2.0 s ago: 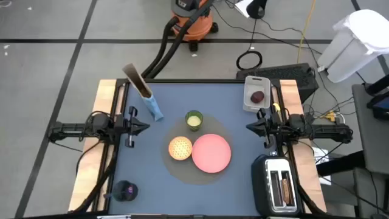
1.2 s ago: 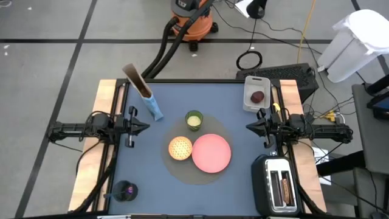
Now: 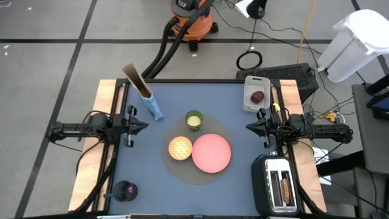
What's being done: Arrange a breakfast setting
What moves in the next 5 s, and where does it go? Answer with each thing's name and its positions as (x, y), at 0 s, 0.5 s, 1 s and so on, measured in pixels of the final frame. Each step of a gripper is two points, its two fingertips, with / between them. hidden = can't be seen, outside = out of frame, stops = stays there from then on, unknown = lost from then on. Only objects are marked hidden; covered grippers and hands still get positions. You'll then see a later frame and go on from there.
robot's left gripper: (148, 125)/(148, 126) (146, 123)/(146, 124) (147, 118)/(145, 125) (152, 117)/(151, 126) (155, 119)/(152, 128) (158, 107)/(158, 118) (149, 92)/(155, 102) (149, 90)/(156, 98) (149, 94)/(155, 103) (151, 97)/(154, 101) (153, 99)/(153, 99)

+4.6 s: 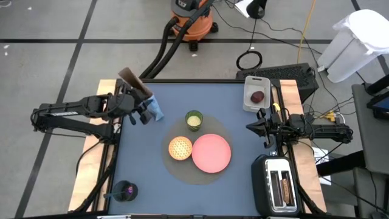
light blue granola bag: (143, 95) (148, 95) (152, 96) (158, 95) (167, 94) (175, 97) (178, 95) (181, 96) (185, 94) (188, 92) (188, 92)
robot's left gripper: (151, 98)/(153, 100) (153, 99)/(153, 99) (152, 91)/(152, 91) (149, 82)/(149, 82) (154, 85)/(154, 85) (163, 89)/(163, 89) (163, 87)/(163, 87) (163, 86)/(163, 86) (168, 84)/(168, 84) stops
robot's right gripper: (245, 128)/(245, 128) (245, 128)/(245, 128) (245, 128)/(245, 128) (245, 128)/(245, 128) (245, 128)/(245, 128) (253, 126)/(251, 120) (256, 115)/(256, 104) (256, 115)/(258, 103) (252, 112)/(256, 99) (240, 110)/(246, 98) (233, 114)/(237, 100)

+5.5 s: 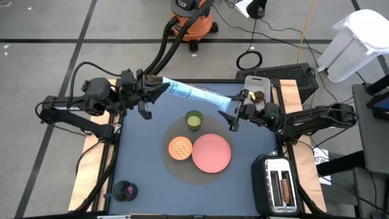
light blue granola bag: (188, 92) (186, 91) (186, 91) (188, 92) (190, 97) (190, 96) (191, 95) (193, 95) (198, 97) (203, 99) (209, 106)
robot's left gripper: (170, 82)/(170, 82) (169, 84)/(169, 84) (170, 84)/(170, 84) (170, 85)/(170, 85) (170, 87)/(170, 87) (170, 87)/(170, 87) (170, 86)/(170, 88) (171, 85)/(172, 92) (164, 85)/(164, 93) (151, 87)/(151, 94) (147, 90)/(150, 96)
robot's right gripper: (219, 110)/(223, 96) (212, 108)/(216, 94) (212, 104)/(218, 91) (212, 106)/(217, 92) (212, 111)/(215, 97) (212, 109)/(214, 100) (213, 108)/(215, 100) (216, 108)/(218, 100) (220, 109)/(221, 101) (225, 110)/(227, 103) (233, 114)/(234, 106)

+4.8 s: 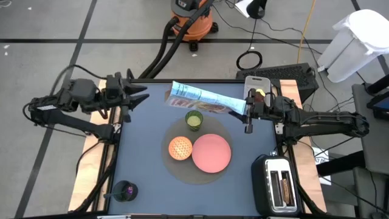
light blue granola bag: (205, 100) (212, 113) (219, 127) (217, 129) (216, 132) (214, 132) (213, 130) (209, 131) (205, 131) (203, 131) (202, 131)
robot's left gripper: (148, 88)/(150, 94) (150, 95)/(153, 101) (156, 104)/(159, 109) (160, 108)/(163, 113) stops
robot's right gripper: (230, 112)/(230, 104) (239, 121)/(237, 113) (244, 130)/(242, 123) (244, 134)/(242, 127) (244, 134)/(242, 127) (241, 133)/(240, 127) (241, 130)/(239, 124) (238, 130)/(237, 124) (236, 130)/(234, 124) stops

